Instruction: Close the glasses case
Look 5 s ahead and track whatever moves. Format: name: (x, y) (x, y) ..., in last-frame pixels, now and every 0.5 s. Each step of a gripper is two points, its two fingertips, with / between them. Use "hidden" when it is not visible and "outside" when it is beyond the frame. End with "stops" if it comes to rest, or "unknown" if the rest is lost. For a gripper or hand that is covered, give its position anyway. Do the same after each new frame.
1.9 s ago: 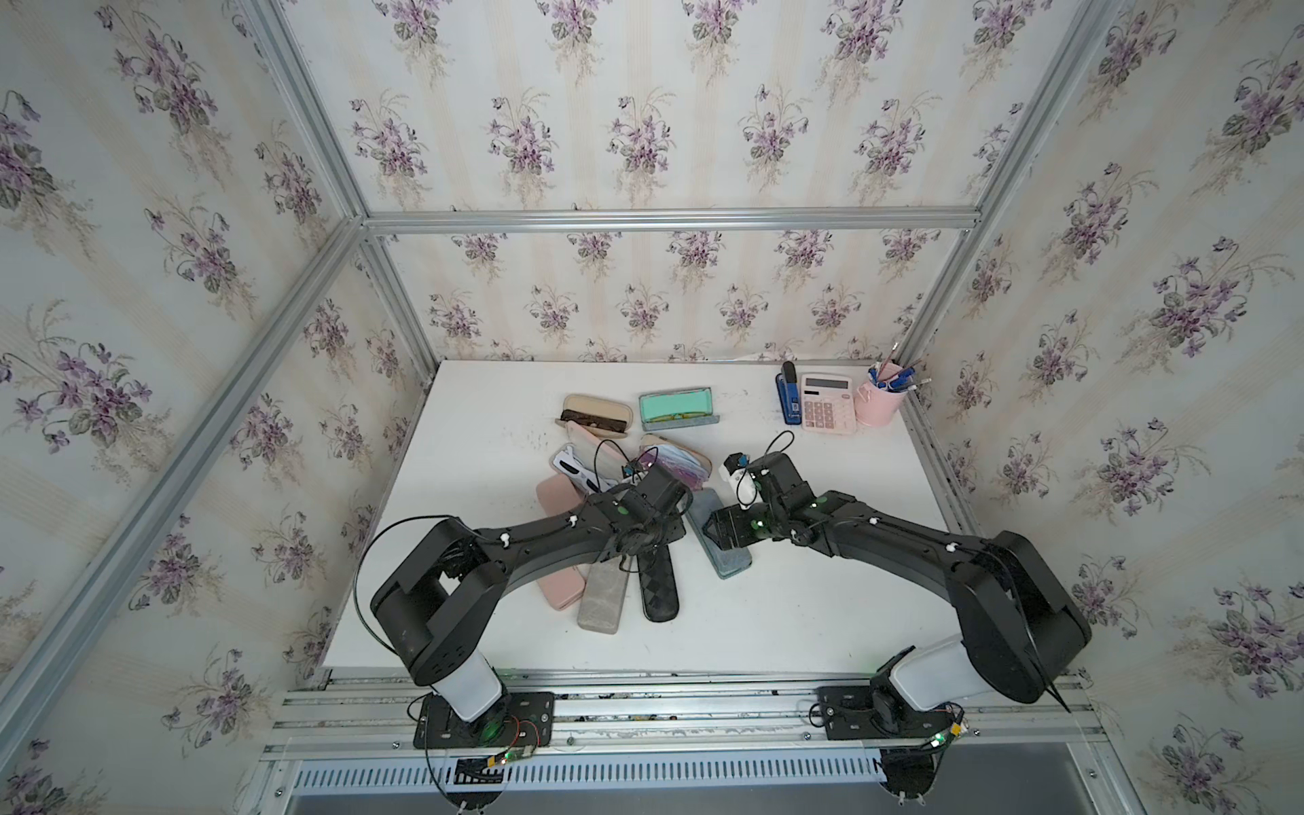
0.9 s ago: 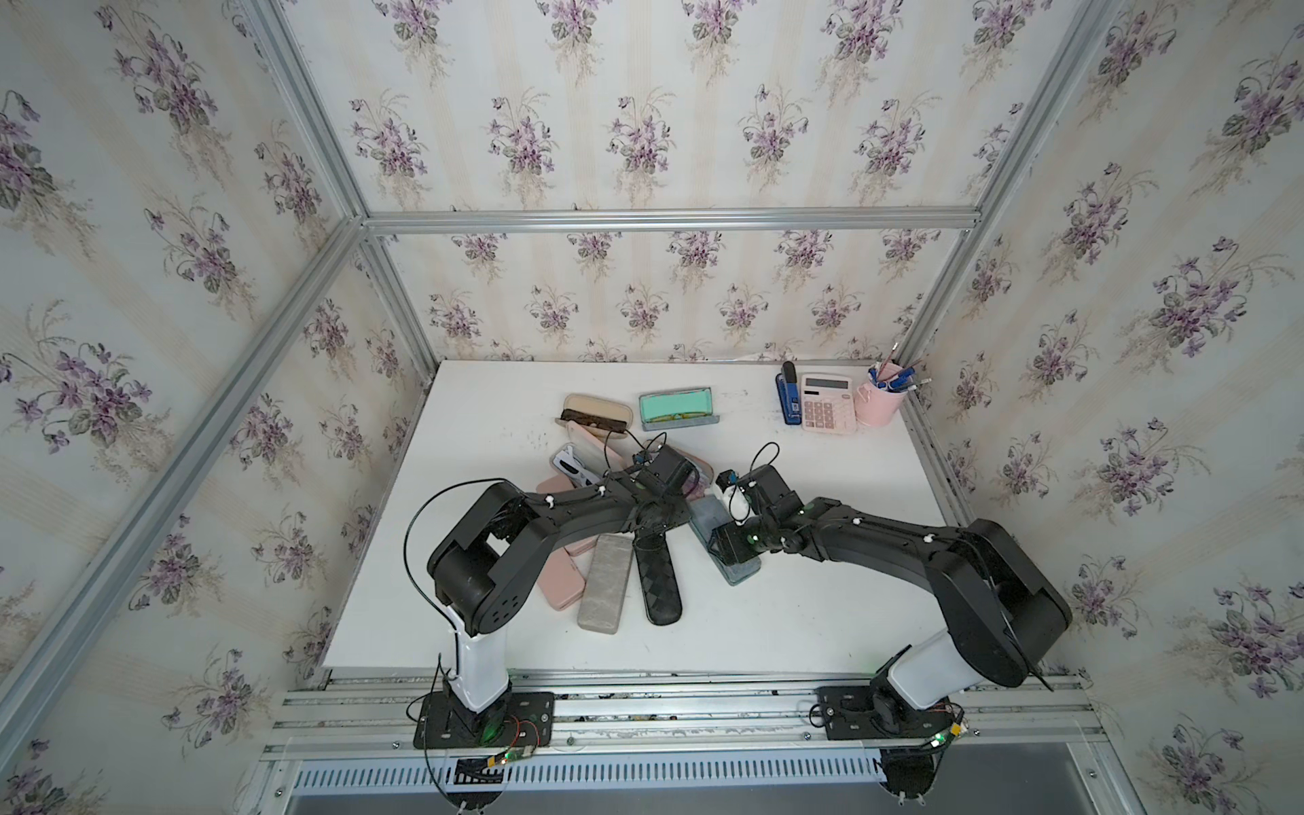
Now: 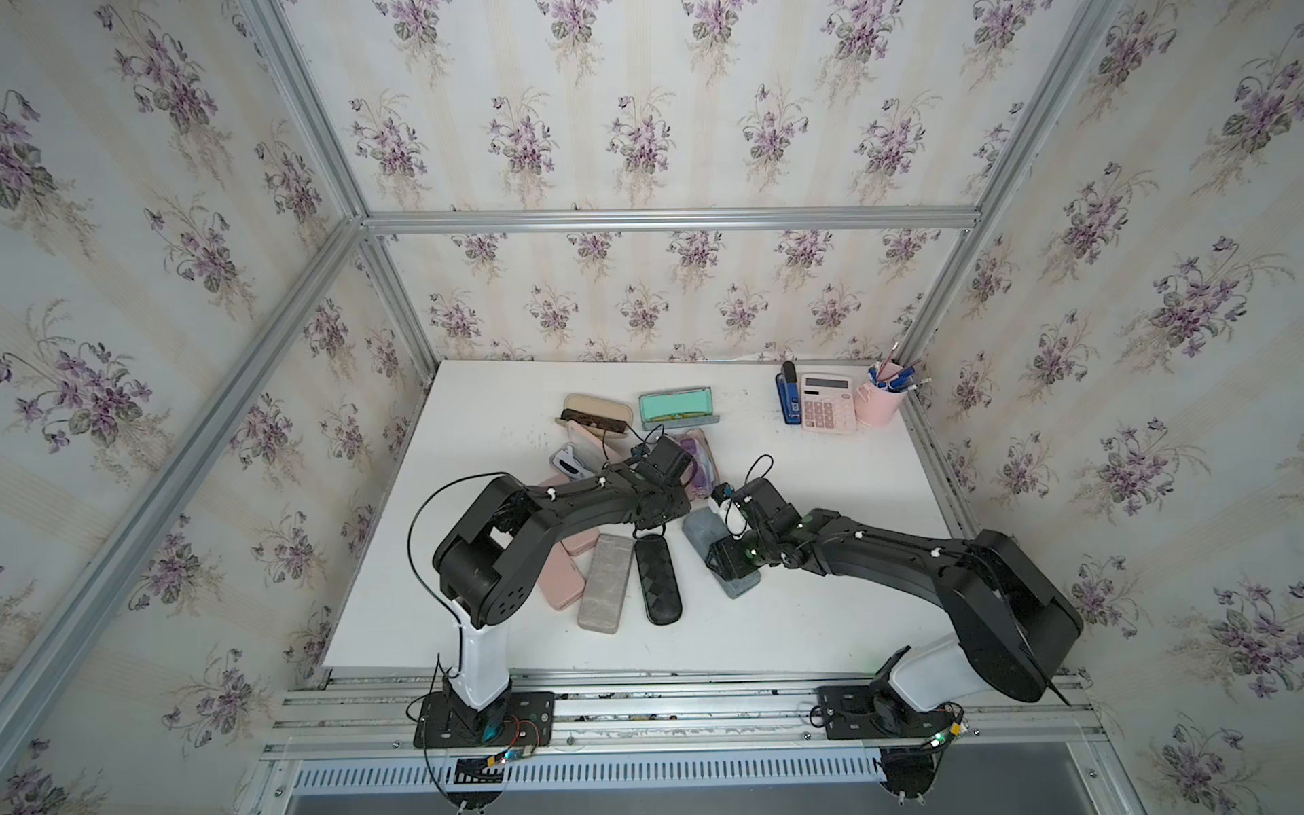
blue-grey glasses case: (721, 552) (702, 561) (686, 572) stops
robot's left gripper: (663, 512)/(681, 504) (654, 511)/(674, 502) (617, 501)/(651, 491) (632, 500)/(666, 493) (661, 472)/(669, 470) (649, 475)/(655, 473) (648, 460)/(654, 458) (651, 465)/(657, 463) (652, 463)/(660, 460) (660, 469)/(675, 462) (657, 476)/(667, 471)
robot's right gripper: (708, 563)/(734, 549) (700, 564)/(728, 555) (668, 580)/(698, 576) (695, 524)/(733, 524) (726, 465)/(753, 470) (720, 460)/(737, 465) (713, 470)/(728, 475) (706, 458)/(716, 462) stops

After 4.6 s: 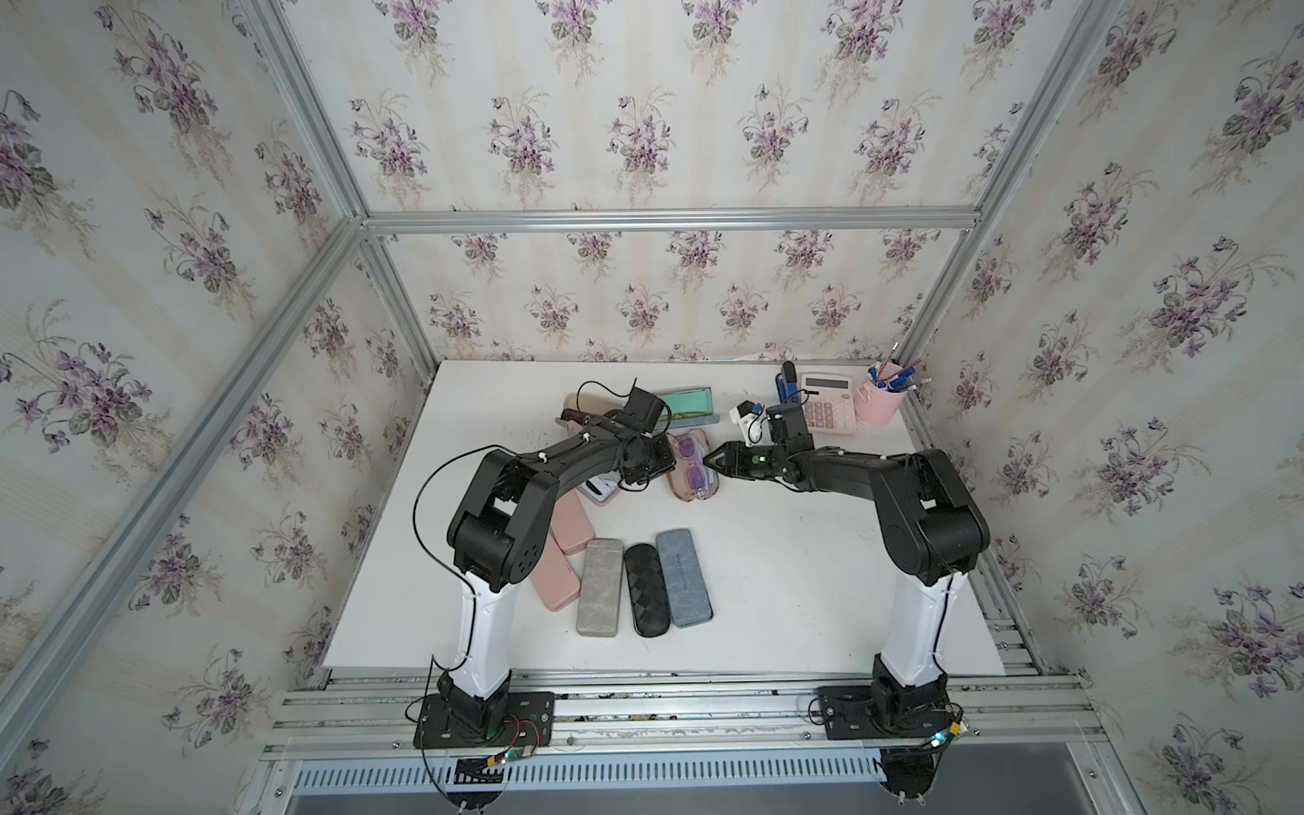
brown plaid glasses case: (689, 465) (684, 465) (677, 467) (671, 467) (666, 466) (662, 465) (653, 466) (644, 470) (642, 477) (653, 483) (661, 487)
robot's left gripper: (658, 471)/(673, 465) (657, 477)/(666, 473) (657, 482)/(663, 479) (656, 482)/(661, 480) (650, 481)/(655, 480) (650, 481)/(654, 480) (641, 483)/(646, 480) (626, 492)/(641, 484) (608, 504)/(637, 487) (626, 504)/(659, 486) (617, 500)/(656, 477)
robot's right gripper: (704, 460)/(715, 462) (698, 462)/(710, 464) (685, 464)/(696, 464) (681, 463)/(690, 462) (666, 464)/(676, 461) (660, 467)/(671, 464) (647, 472)/(658, 468) (637, 483)/(647, 480) (634, 493)/(642, 490) (657, 496)/(664, 493) (661, 495)/(672, 491)

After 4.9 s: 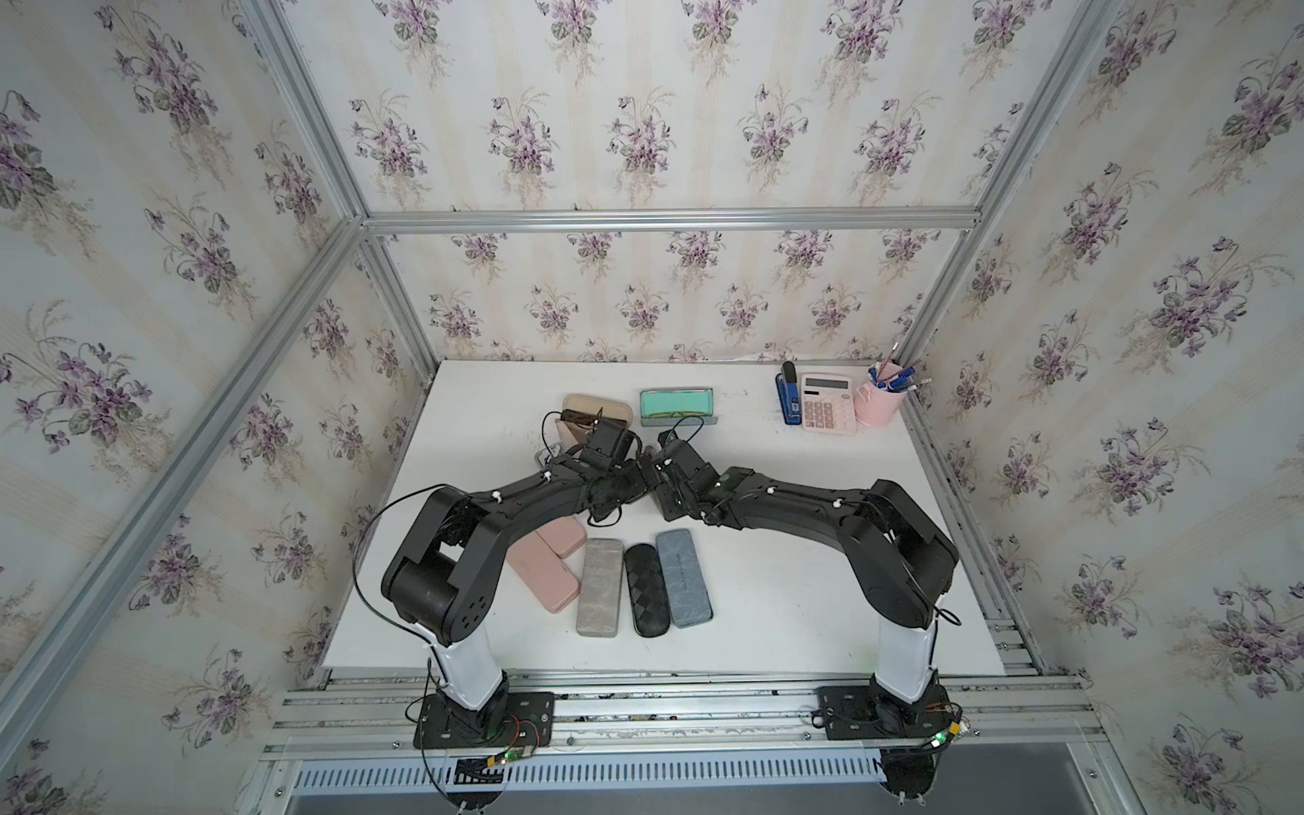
brown plaid glasses case: (660, 485) (662, 491) (662, 486) (661, 484) (661, 483) (684, 504) (713, 534) (715, 547) (716, 560) stops
robot's left gripper: (621, 501)/(661, 479) (617, 490)/(654, 465) (627, 478)/(653, 459) (616, 484)/(650, 461) (603, 482)/(643, 460) (602, 485)/(643, 464) (600, 483)/(644, 464) (596, 492)/(641, 475) (588, 487)/(632, 468) (548, 473)/(586, 444) (525, 490)/(560, 457)
robot's right gripper: (665, 495)/(674, 491) (653, 502)/(666, 496) (650, 504)/(675, 492) (658, 497)/(683, 481) (666, 495)/(675, 489) (679, 493)/(689, 487) (732, 537)/(743, 530) (730, 584)/(743, 577) (697, 586)/(732, 574) (664, 505)/(693, 497) (578, 477)/(600, 466)

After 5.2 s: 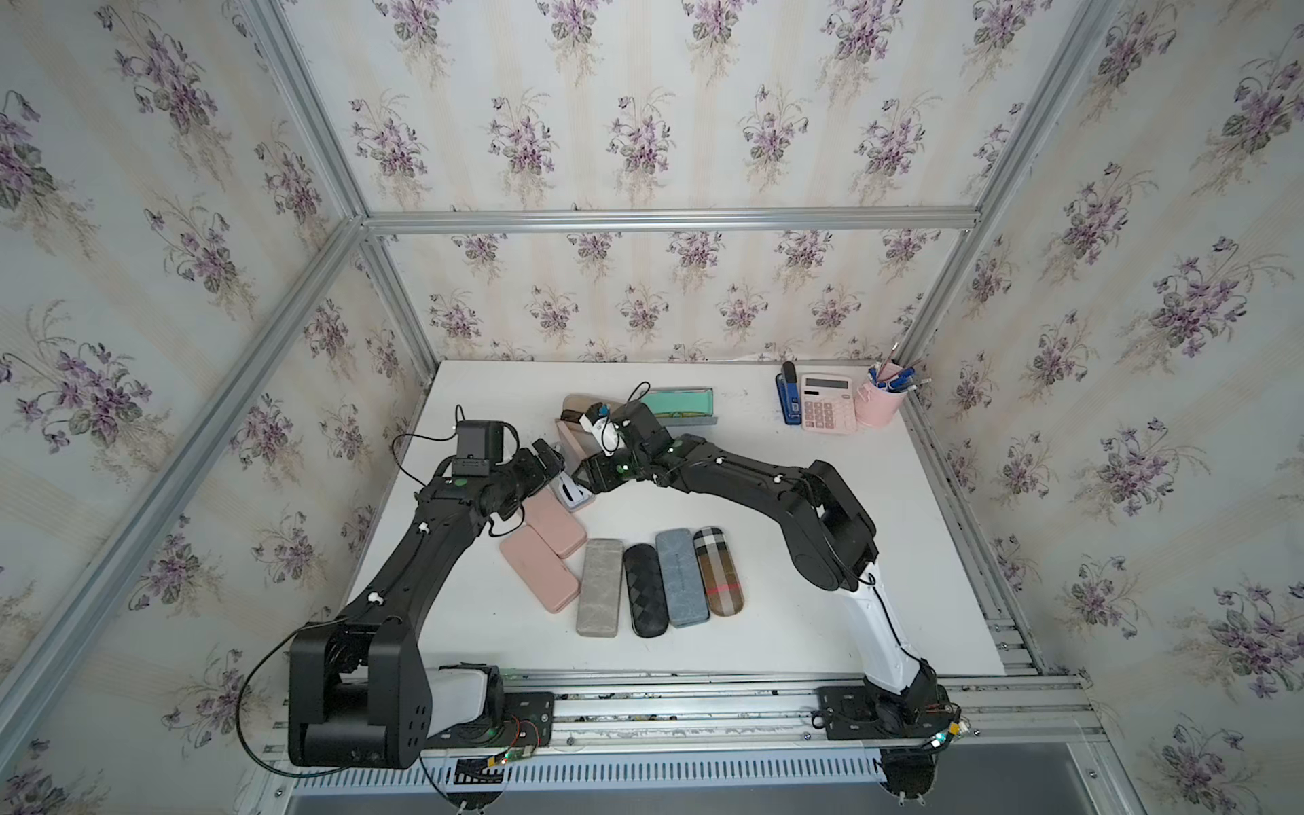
pink case with white sunglasses: (575, 473) (575, 474) (576, 477) (590, 479) (628, 484) (666, 489) stops
robot's left gripper: (526, 490)/(561, 458) (526, 486)/(563, 455) (529, 485)/(565, 455) (534, 484)/(569, 455) (571, 482)/(614, 462) (601, 502)/(640, 486) (615, 506)/(646, 489) (626, 501)/(643, 491) (633, 499)/(647, 491) stops
robot's right gripper: (574, 475)/(596, 464) (577, 476)/(594, 466) (589, 474)/(595, 470) (611, 467)/(615, 464) (668, 479)/(674, 476) (694, 486)/(700, 483) (690, 488)/(702, 482) (679, 486)/(707, 473) (677, 478)/(707, 464) (692, 481)/(712, 474) (687, 482)/(700, 478)

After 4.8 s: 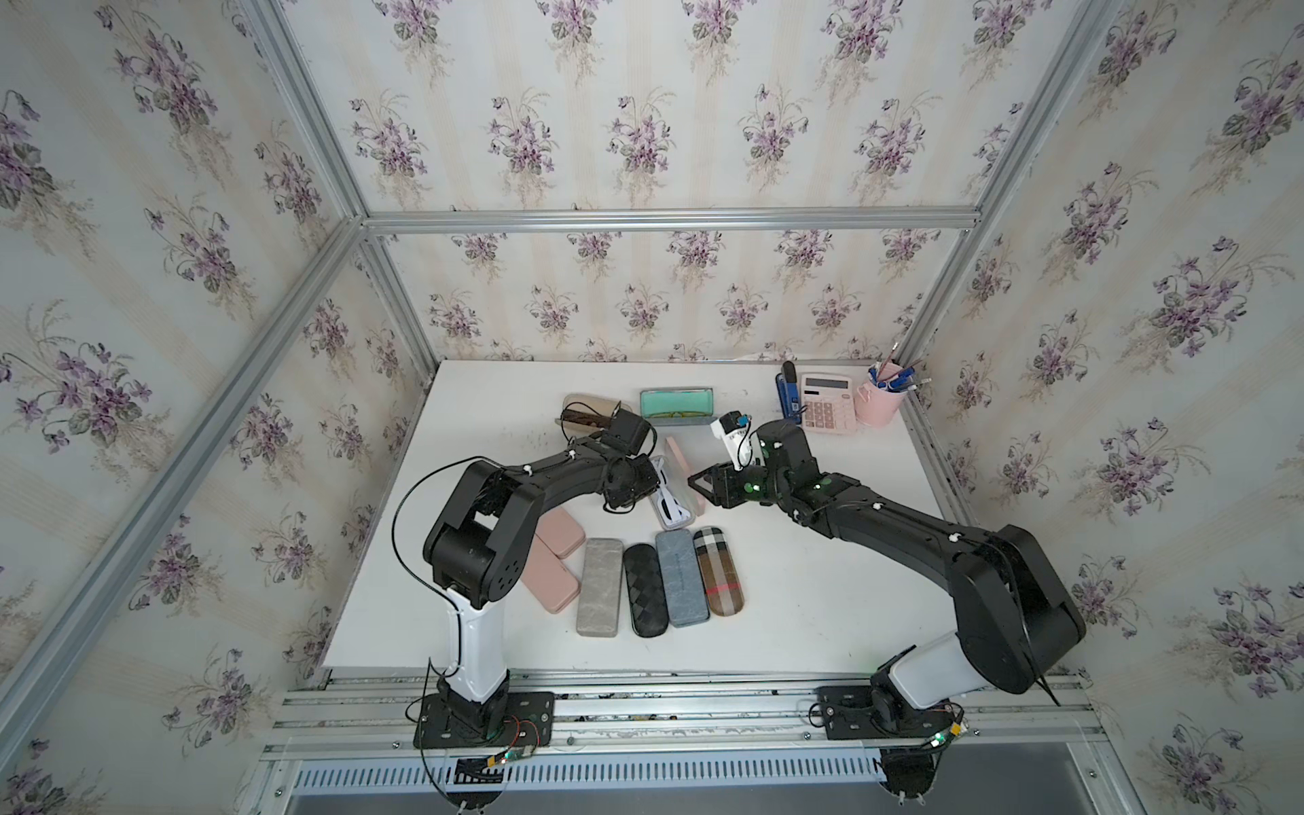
robot's right gripper: (689, 481)/(703, 476) (686, 485)/(698, 481) (694, 482)/(704, 480) (692, 487)/(701, 485) (693, 488)/(699, 486) (682, 492)/(687, 491) (679, 491)/(684, 489) (675, 493)/(680, 491) stops

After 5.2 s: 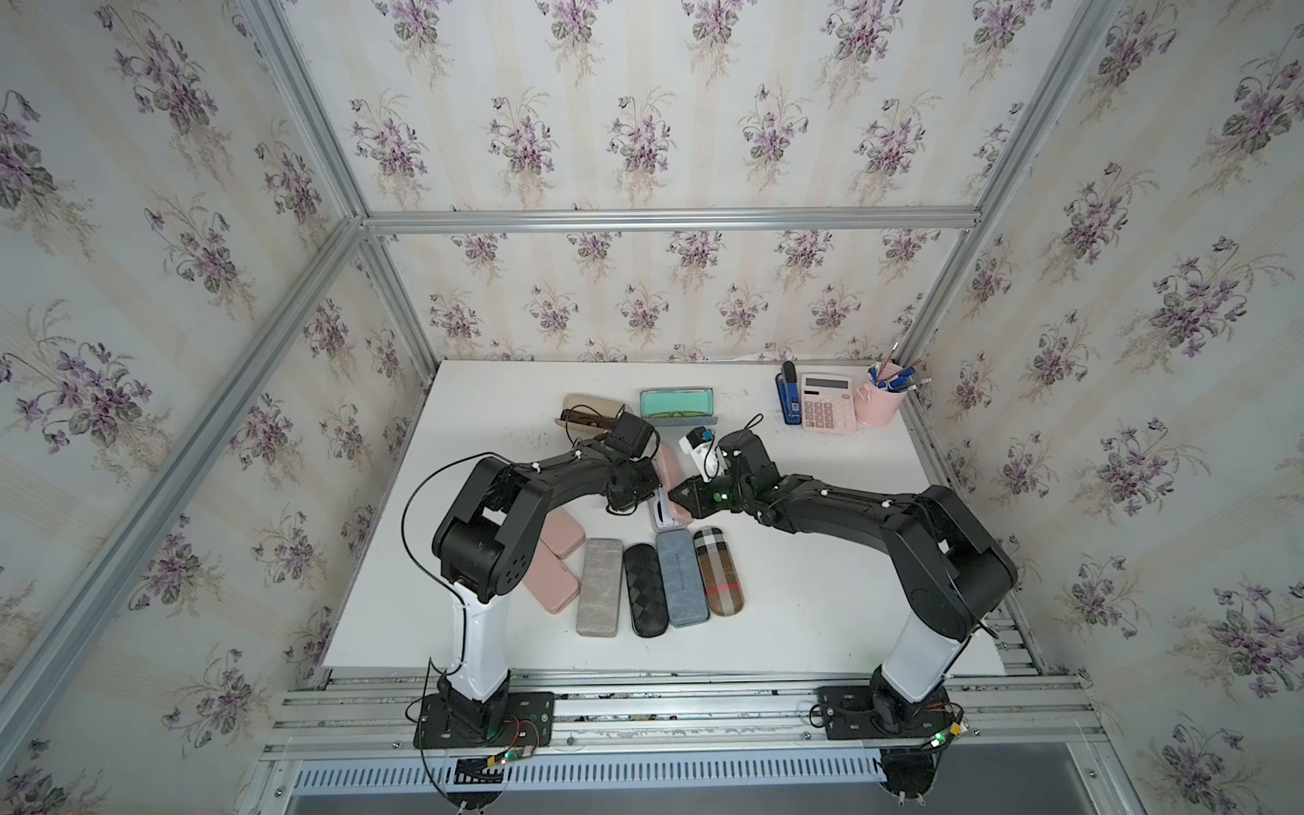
robot's left gripper: (647, 495)/(651, 493) (647, 495)/(651, 493) (647, 495)/(651, 494) (649, 495)/(652, 493) (636, 501)/(655, 490) (629, 504)/(658, 486) (640, 496)/(669, 477) (634, 482)/(665, 462) (628, 477)/(657, 463) (617, 470)/(651, 451) (635, 439)/(666, 419)
robot's right gripper: (669, 496)/(674, 495) (668, 498)/(672, 496) (666, 500)/(670, 498) (668, 507)/(672, 505) (666, 505)/(671, 503) (662, 499)/(669, 496) (659, 511)/(670, 506) (667, 495)/(682, 490) (710, 487)/(727, 487) (715, 436)/(733, 439) (711, 413)/(727, 418)

